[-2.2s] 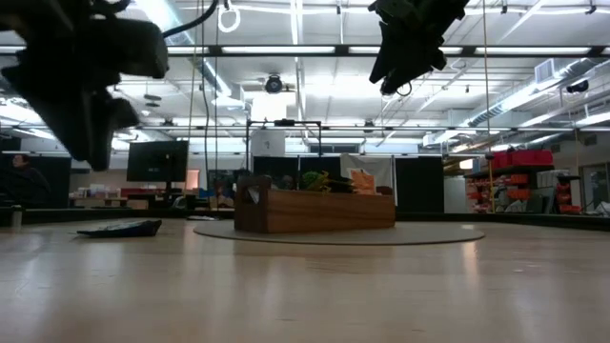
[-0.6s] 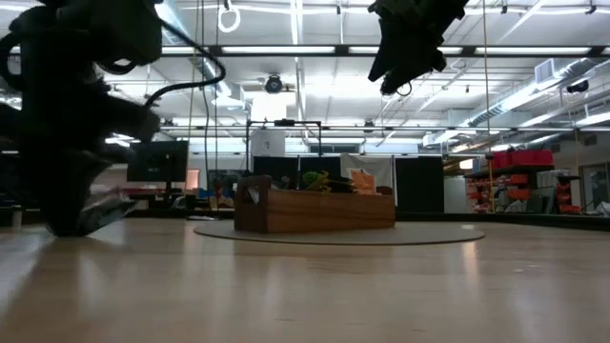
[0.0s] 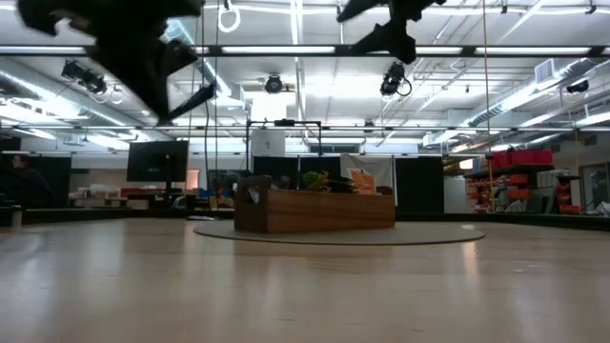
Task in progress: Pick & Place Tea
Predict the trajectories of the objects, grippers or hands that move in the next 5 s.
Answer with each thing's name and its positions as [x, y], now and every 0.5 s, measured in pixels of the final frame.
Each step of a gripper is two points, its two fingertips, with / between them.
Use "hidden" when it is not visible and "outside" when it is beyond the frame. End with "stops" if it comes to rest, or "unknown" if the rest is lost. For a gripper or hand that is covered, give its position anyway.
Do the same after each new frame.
dark foil tea packet: [189, 104] [248, 45] [279, 42] [290, 41] [295, 42] [313, 54] [347, 26] [356, 1] hidden hidden hidden
robot's left gripper: [164, 120]/[163, 120] [233, 58]/[233, 58] [268, 54]/[268, 54] [276, 55]/[276, 55] [279, 54]/[279, 54] [277, 59]/[275, 57] [309, 17]/[310, 6] outside outside outside outside
robot's right gripper: [340, 25]/[350, 55] outside/[332, 17] outside/[320, 34] [295, 14]/[310, 56] [301, 34]/[302, 38] [317, 48]/[317, 48] [353, 20]/[353, 20] outside outside outside outside

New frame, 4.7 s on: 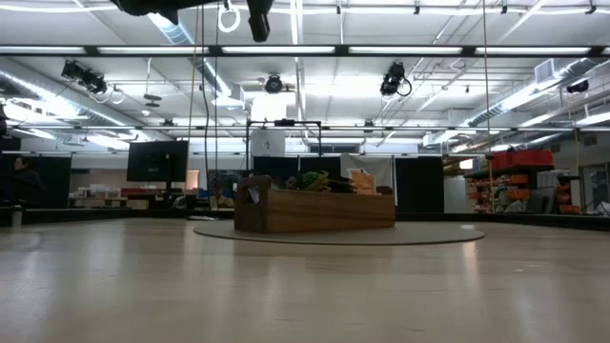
dark foil tea packet: hidden hidden hidden [292, 20] [267, 78] [266, 105] [266, 138] [269, 163] [268, 176] [273, 184] [273, 195]
robot's left gripper: outside outside outside [278, 17]/[278, 17] [247, 70]/[247, 70] [247, 95]/[247, 95] [255, 125]/[255, 125] [259, 148]/[259, 148] [261, 162]/[261, 162] [267, 166]/[267, 165] [260, 171]/[270, 162]
robot's right gripper: outside outside outside outside/[382, 2] [387, 9]/[401, 31] [390, 17]/[405, 38] [393, 22]/[409, 42] [394, 23]/[409, 43] [391, 30]/[407, 48] [388, 35]/[405, 52] [388, 35]/[405, 52]

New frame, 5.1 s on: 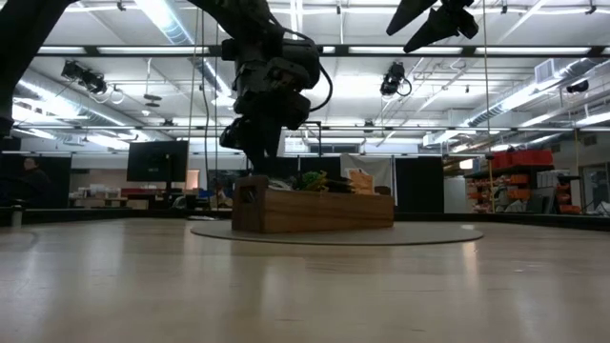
purple-grey tea packet: [203, 218] [203, 218] [203, 218] [203, 218] [203, 218] [203, 218] [204, 218] [207, 216] [220, 199] [250, 146] [289, 73]
robot's left gripper: [258, 169]/[270, 158] [268, 139]/[281, 129] [235, 158]/[249, 153] [231, 177]/[245, 175] [220, 199]/[235, 198] [215, 210]/[229, 211] [214, 214]/[228, 215] [216, 221]/[223, 222] [228, 208]/[229, 208] [263, 164]/[263, 164] [298, 73]/[298, 73]
robot's right gripper: [388, 35]/[405, 52] [388, 35]/[405, 52] [389, 35]/[406, 52] [391, 39]/[406, 55] [394, 44]/[409, 58] [395, 45]/[409, 59] [395, 49]/[409, 62] [395, 51]/[409, 63] [393, 55]/[410, 67] [382, 41]/[396, 57] [367, 23]/[378, 43]

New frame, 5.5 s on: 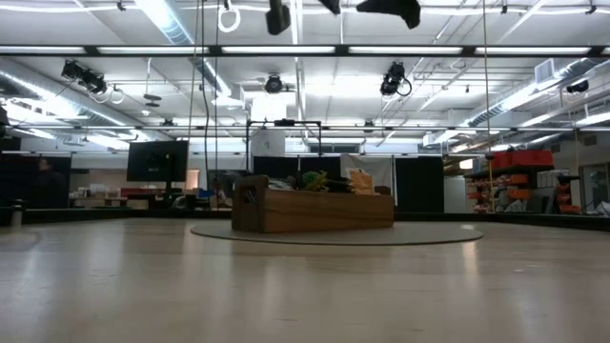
purple-grey tea packet: [328, 0] hidden hidden [346, 4] [345, 5] [344, 7] [342, 1] [341, 4] [326, 24] [318, 52] [289, 110]
robot's left gripper: outside outside outside outside outside [319, 7]/outside [321, 5]/outside outside outside [309, 27]/[309, 27] [279, 92]/[279, 92]
robot's right gripper: outside/[358, 12] outside outside outside outside [352, 2]/[352, 2] outside outside outside/[374, 12] outside/[402, 18] [398, 6]/[406, 26]

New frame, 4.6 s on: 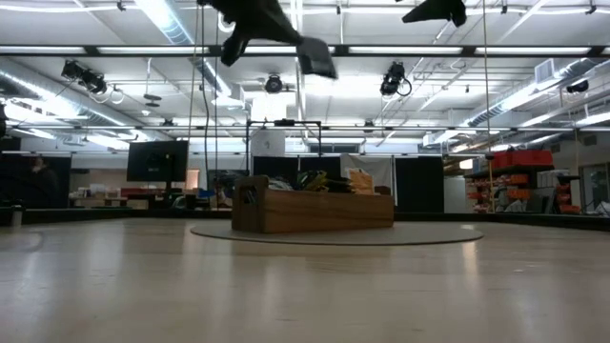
purple-grey tea packet: [316, 58] [282, 122] [276, 154] [277, 178] [278, 187] stops
robot's left gripper: [302, 39]/[302, 39] [272, 103]/[272, 103] [260, 132]/[260, 132] [268, 157]/[268, 157] [275, 171]/[275, 170] [268, 168]/[269, 167] [266, 172]/[271, 166] [266, 152]/[278, 135] [272, 21]/outside [228, 34]/[225, 12] [204, 51]/[200, 31]
robot's right gripper: outside/[403, 20] [399, 7]/[406, 27] [400, 10]/[408, 29] [401, 15]/[409, 33] [401, 15]/[409, 33] [403, 18]/[411, 36] [404, 20]/[413, 38] [422, 48]/[430, 55] outside/[412, 26] [444, 11]/[437, 39] [473, 24]/[461, 51]

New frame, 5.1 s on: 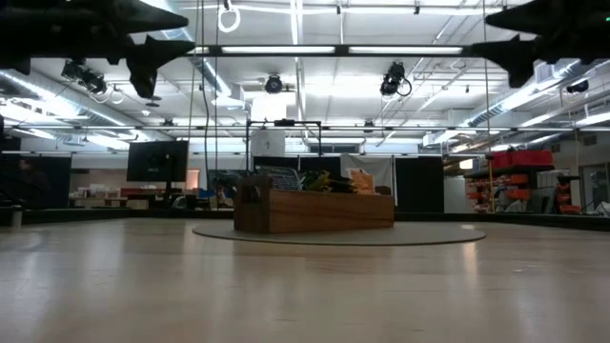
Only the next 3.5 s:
robot's left gripper: [197, 47]/[191, 25] [172, 40]/[159, 16] [170, 71]/[159, 50] [172, 76]/[163, 57] stops
robot's right gripper: [481, 25]/[468, 51] [493, 28]/[474, 56] [483, 78]/[467, 98] [481, 83]/[466, 103] stops

